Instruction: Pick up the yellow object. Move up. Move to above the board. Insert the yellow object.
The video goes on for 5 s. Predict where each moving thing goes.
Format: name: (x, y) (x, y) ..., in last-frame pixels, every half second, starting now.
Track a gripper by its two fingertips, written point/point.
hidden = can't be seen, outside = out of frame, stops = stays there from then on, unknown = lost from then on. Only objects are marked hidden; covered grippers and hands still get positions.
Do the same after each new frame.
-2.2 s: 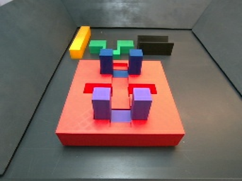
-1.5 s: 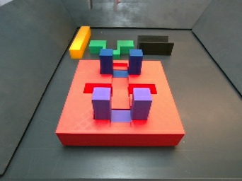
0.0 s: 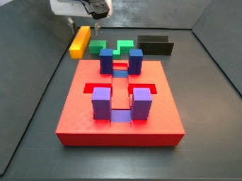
yellow rectangular bar: (80, 42) (81, 42) (81, 42) (81, 42) (82, 42) (80, 42) (80, 42) (81, 38) (78, 20) hidden hidden
gripper: (96, 34)/(75, 33) (96, 38)/(76, 36) (95, 40)/(74, 38) (93, 42)/(72, 41) (88, 42)/(78, 42) (86, 42)/(77, 41) (87, 42)/(77, 41) (88, 40)/(78, 39) (85, 18)/(74, 18) outside outside

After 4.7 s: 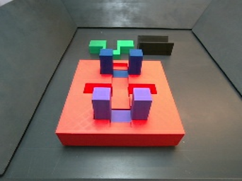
yellow rectangular bar: hidden hidden hidden hidden hidden (152, 3) (149, 27) (135, 51) (123, 59) (123, 63) (124, 66)
gripper: outside outside outside outside outside outside (153, 22)/(132, 21) (141, 50)/(123, 49) (132, 57)/(114, 55) (133, 61)/(115, 60) (131, 62)/(113, 62)

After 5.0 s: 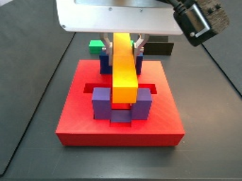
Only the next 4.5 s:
yellow rectangular bar: (124, 66) (125, 71) (126, 77) (123, 82) (123, 89) (123, 93) (123, 91) (122, 93) stops
gripper: (131, 62)/(113, 62) (129, 64)/(111, 64) (132, 73)/(114, 72) (129, 78)/(112, 77) (129, 84)/(112, 83) (129, 88)/(113, 87) (129, 85)/(113, 84) (128, 87)/(112, 86) (128, 87)/(111, 87) (129, 89)/(113, 88)

